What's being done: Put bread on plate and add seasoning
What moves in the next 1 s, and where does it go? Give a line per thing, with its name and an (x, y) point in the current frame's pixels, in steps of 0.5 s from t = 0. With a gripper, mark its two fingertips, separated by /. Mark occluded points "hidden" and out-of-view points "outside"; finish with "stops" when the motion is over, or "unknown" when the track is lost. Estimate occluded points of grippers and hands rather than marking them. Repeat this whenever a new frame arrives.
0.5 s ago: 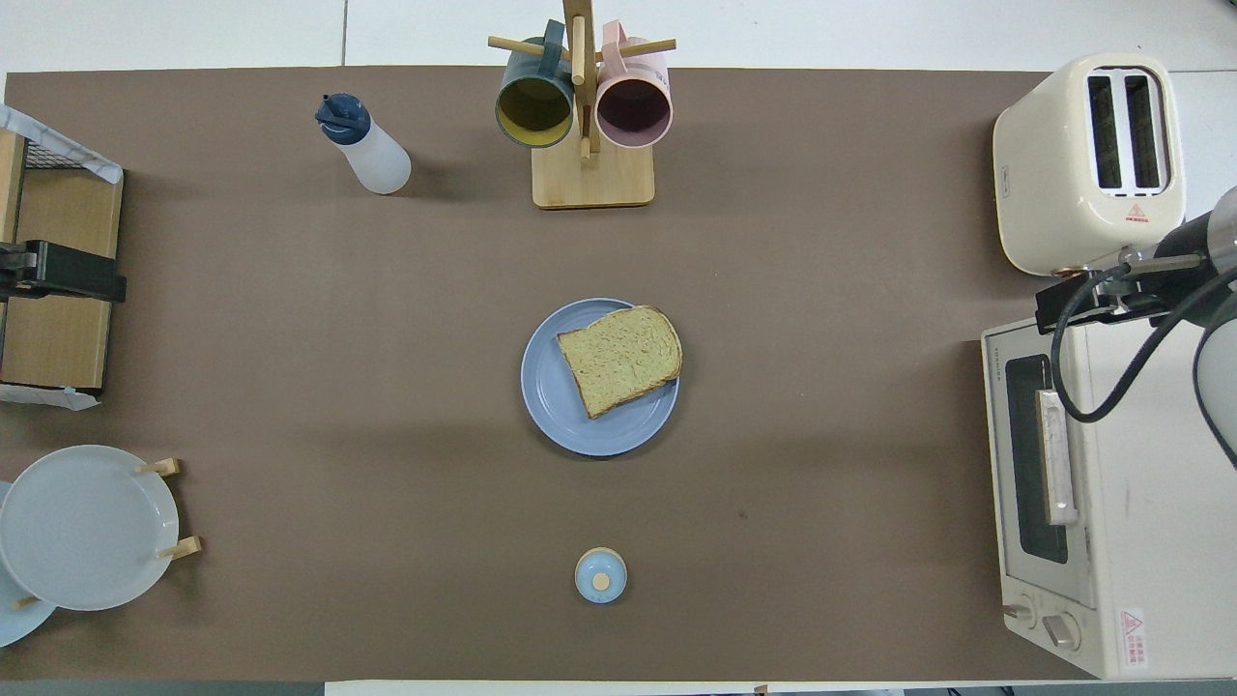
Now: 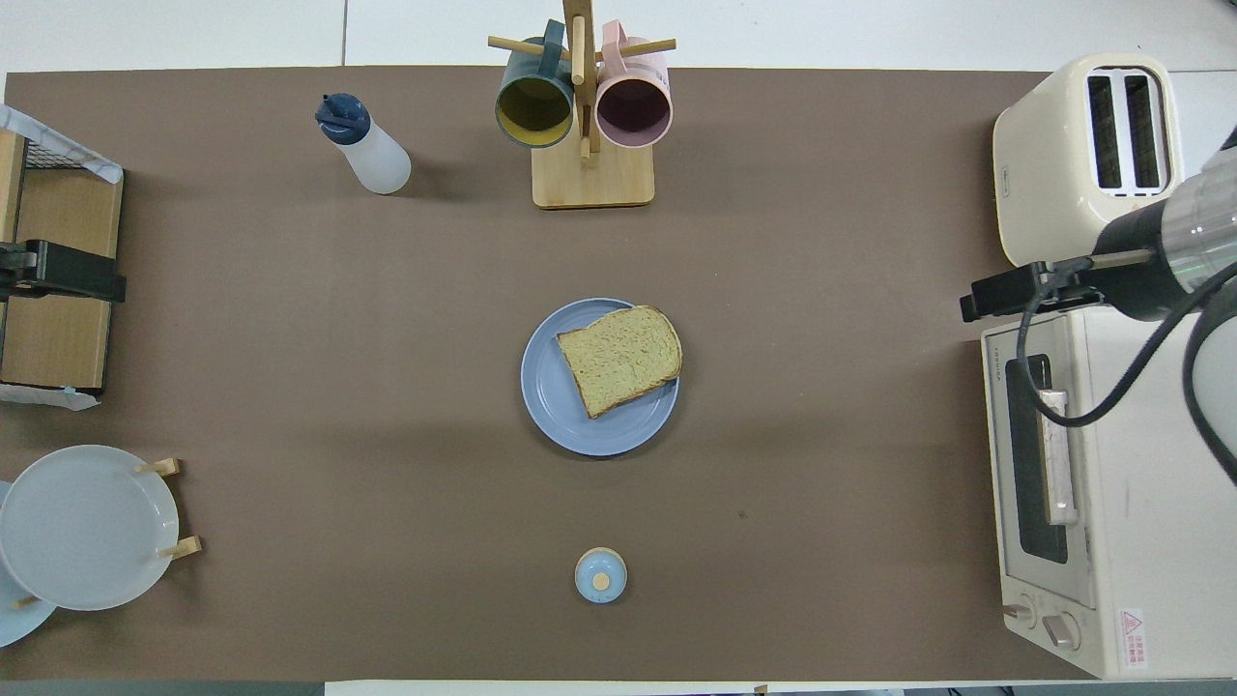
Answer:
robot's right gripper: (1064, 301)/(975, 310) (783, 305)/(715, 316) (752, 316)/(686, 325)

